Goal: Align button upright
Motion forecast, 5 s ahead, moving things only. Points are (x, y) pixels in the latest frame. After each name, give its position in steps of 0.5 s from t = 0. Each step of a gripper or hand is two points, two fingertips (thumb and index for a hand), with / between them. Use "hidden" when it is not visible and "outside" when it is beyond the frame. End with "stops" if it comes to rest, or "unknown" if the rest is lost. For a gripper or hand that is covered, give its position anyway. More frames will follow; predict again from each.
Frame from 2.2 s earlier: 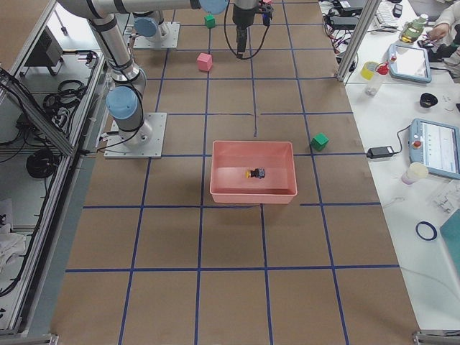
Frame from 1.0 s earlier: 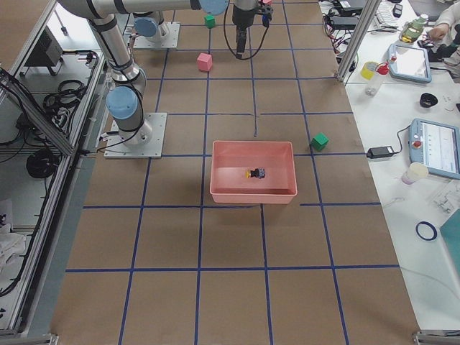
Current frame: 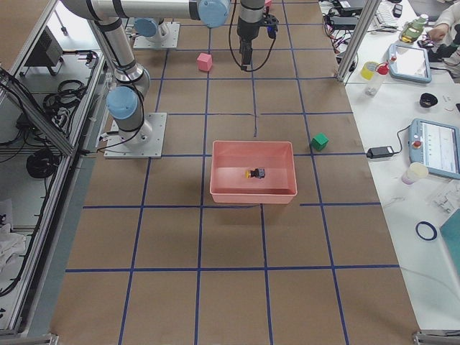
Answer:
yellow-capped black push button: (256, 173) (256, 173) (256, 173) (256, 173) (256, 173) (256, 173) (256, 173) (256, 173) (260, 165) (265, 156) (272, 119)
robot's right gripper: (242, 54)/(243, 69) (249, 87)/(252, 105) (259, 124)/(262, 143) (259, 144)/(262, 163) (256, 155)/(258, 172) (253, 162)/(254, 179) (254, 165)/(255, 182) (252, 170)/(252, 177) (255, 165)/(255, 172) (259, 155)/(260, 161) (272, 116)/(273, 122)

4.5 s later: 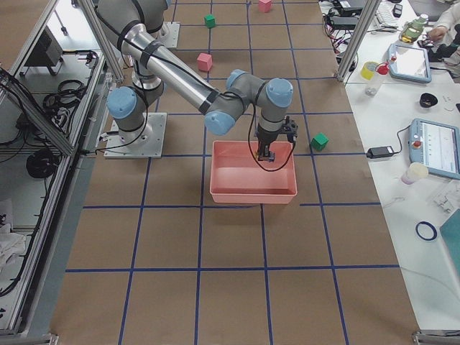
yellow-capped black push button: (265, 155) (272, 115) (276, 85) (273, 75) (272, 74) stops
robot's right gripper: (260, 153)/(261, 160) (272, 111)/(274, 117) (272, 81)/(273, 86) (269, 72)/(270, 77) (268, 71)/(269, 75) (267, 71)/(268, 77) (268, 62)/(272, 74) (267, 51)/(272, 63) (259, 41)/(261, 55) (255, 40)/(257, 54) (255, 42)/(256, 56)

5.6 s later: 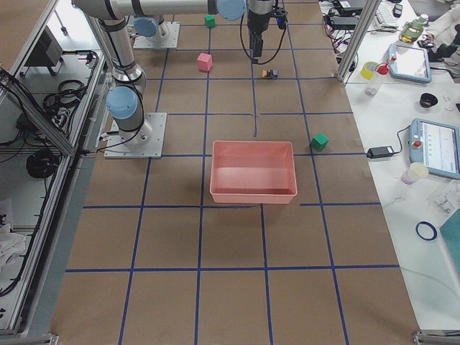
yellow-capped black push button: (270, 74) (270, 74) (270, 74) (270, 74) (270, 74) (270, 74) (270, 74) (270, 74) (270, 73) (272, 69) (272, 65)
robot's left gripper: outside outside (245, 1)/(246, 10) (252, 25)/(252, 34) (256, 47)/(255, 57) (261, 60)/(260, 71) (263, 65)/(262, 76) (265, 69)/(264, 79) (267, 70)/(266, 80) (269, 70)/(269, 74) (269, 64)/(269, 68)
robot's right gripper: (252, 50)/(254, 63) (249, 51)/(250, 65) (245, 51)/(246, 65) stops

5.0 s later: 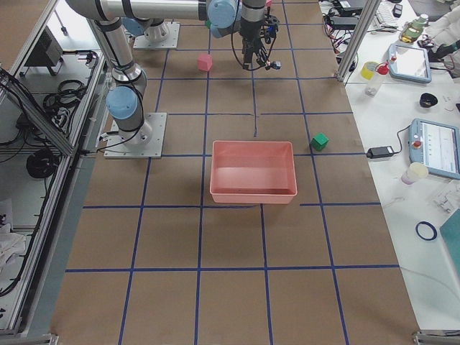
yellow-capped black push button: (273, 65) (263, 65) (256, 65) (254, 67) (253, 69) stops
robot's left gripper: (270, 64)/(269, 69) (262, 59)/(262, 64) (251, 62)/(254, 65) (249, 64)/(254, 66) (251, 67)/(257, 69) (250, 69)/(256, 71) (248, 63)/(261, 68) (253, 45)/(265, 48) (256, 14)/(261, 19) outside outside

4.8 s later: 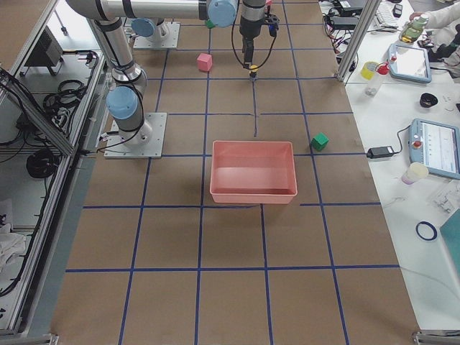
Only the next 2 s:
person's hand: (413, 18)/(410, 19) (420, 23)/(416, 23) (426, 28)/(423, 27) stops

